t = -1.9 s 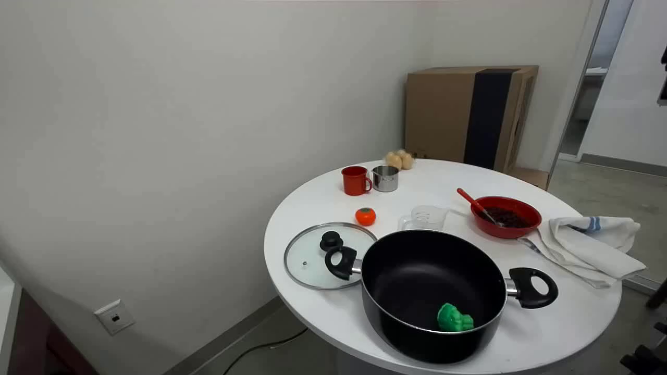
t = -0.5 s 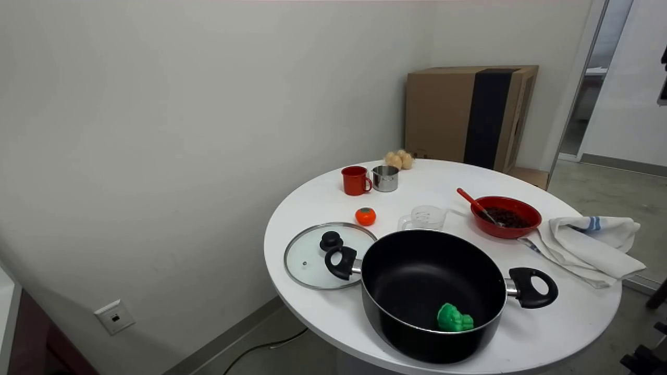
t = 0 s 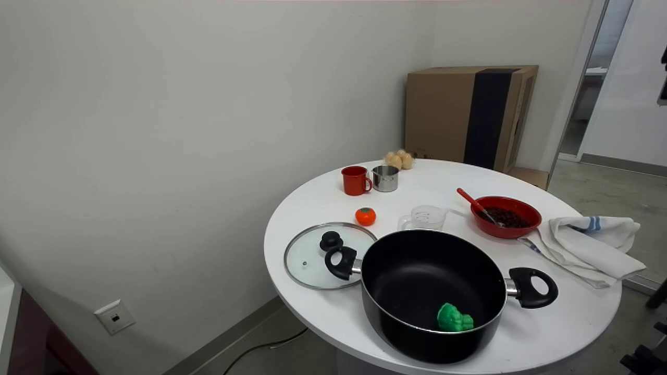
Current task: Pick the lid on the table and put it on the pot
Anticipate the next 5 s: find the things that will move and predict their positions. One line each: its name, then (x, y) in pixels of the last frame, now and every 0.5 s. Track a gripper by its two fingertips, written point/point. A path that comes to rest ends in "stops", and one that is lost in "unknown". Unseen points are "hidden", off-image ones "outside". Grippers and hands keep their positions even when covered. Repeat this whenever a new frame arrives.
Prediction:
gripper: outside outside outside outside (654, 107)/(619, 104) (648, 111)/(613, 107) (648, 111)/(613, 107) (648, 111)/(613, 107) (648, 111)/(613, 107) (647, 109)/(612, 106) (585, 77)/(550, 77)

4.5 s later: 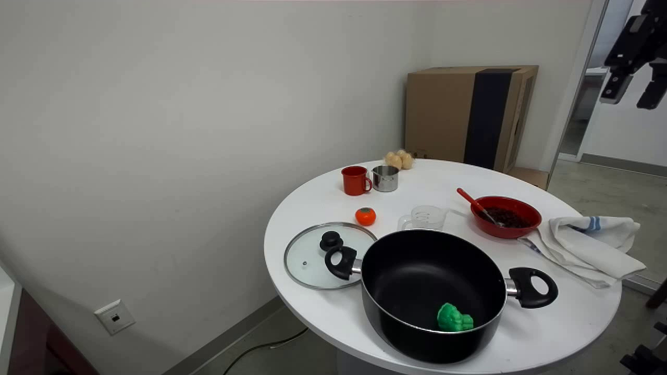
gripper: (646, 107)/(610, 104) (579, 77)/(545, 77) (508, 98)/(479, 100) (502, 117)/(476, 122) (502, 117)/(476, 121) (502, 117)/(476, 121) (502, 117)/(476, 121) (502, 117)/(476, 121) (502, 117)/(476, 121) (499, 120)/(472, 124) (474, 141)/(451, 148)

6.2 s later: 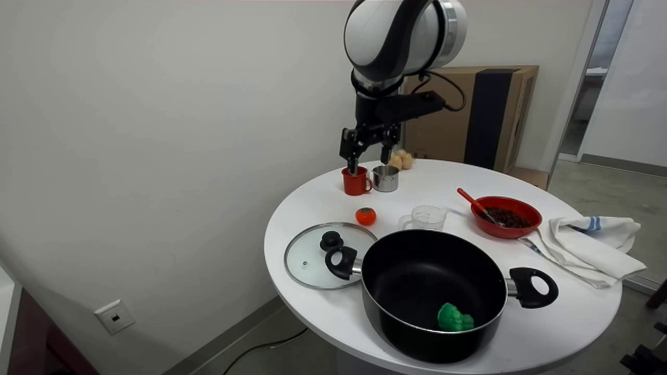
glass lid with black knob: (332, 255) (332, 255) (332, 255) (332, 255) (332, 255) (332, 255) (333, 254) (338, 248) (345, 240) (352, 222) (363, 197)
small red toy tomato: (366, 217) (366, 217) (366, 217) (366, 217) (366, 217) (366, 217) (366, 217) (369, 214) (375, 209) (379, 205) (379, 204)
gripper: (382, 164)/(354, 175) (373, 186)/(344, 197) (369, 203)/(340, 215) (363, 207)/(334, 219) (358, 220)/(330, 233) (347, 227)/(319, 241) (342, 233)/(323, 243) (339, 234)/(325, 241) (348, 224)/(334, 231) (355, 207)/(343, 214) (354, 179)/(341, 185)

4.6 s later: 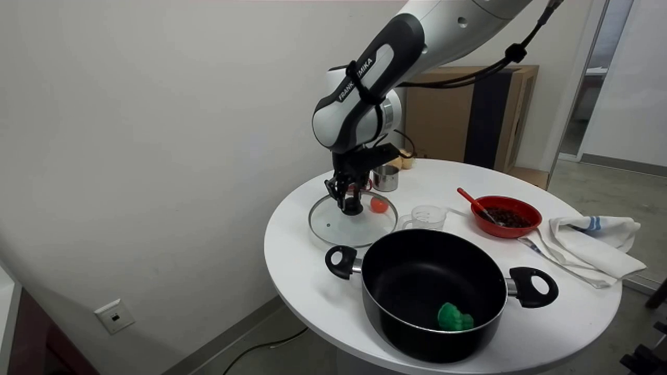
glass lid with black knob: (353, 219) (366, 192) (378, 165) (408, 180) (440, 202) (471, 224) (476, 246) (468, 260) (453, 269) (443, 268) (436, 263)
gripper: (356, 203)/(343, 210) (354, 172)/(341, 178) (377, 146)/(364, 152) (413, 138)/(402, 144) (443, 166)/(434, 174) (459, 199)/(454, 211) (460, 216)/(458, 230) (453, 227)/(451, 244) (437, 236)/(437, 255) (430, 235)/(431, 252) (424, 233)/(424, 248)

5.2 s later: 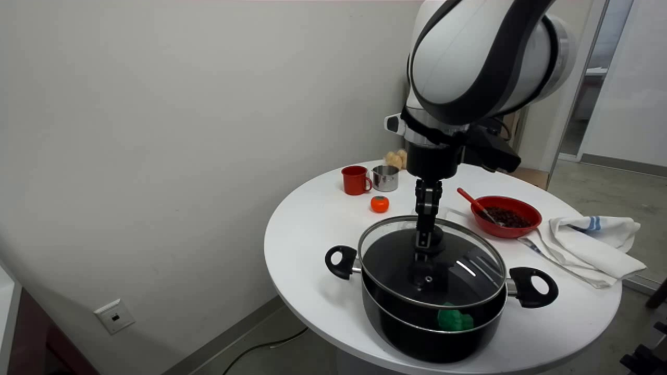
glass lid with black knob: (432, 261) (435, 268) (437, 271) (436, 271) (442, 272) (444, 272) (438, 272) (436, 274) (436, 277) stops
gripper: (422, 231)/(422, 246) (424, 237)/(424, 252) (425, 240)/(425, 255) (425, 240)/(425, 256) (428, 238)/(429, 254) (432, 240)/(435, 258) (425, 237)/(426, 254) (425, 243)/(426, 261) (423, 245)/(424, 264) (427, 231)/(428, 264) (448, 184)/(440, 209)

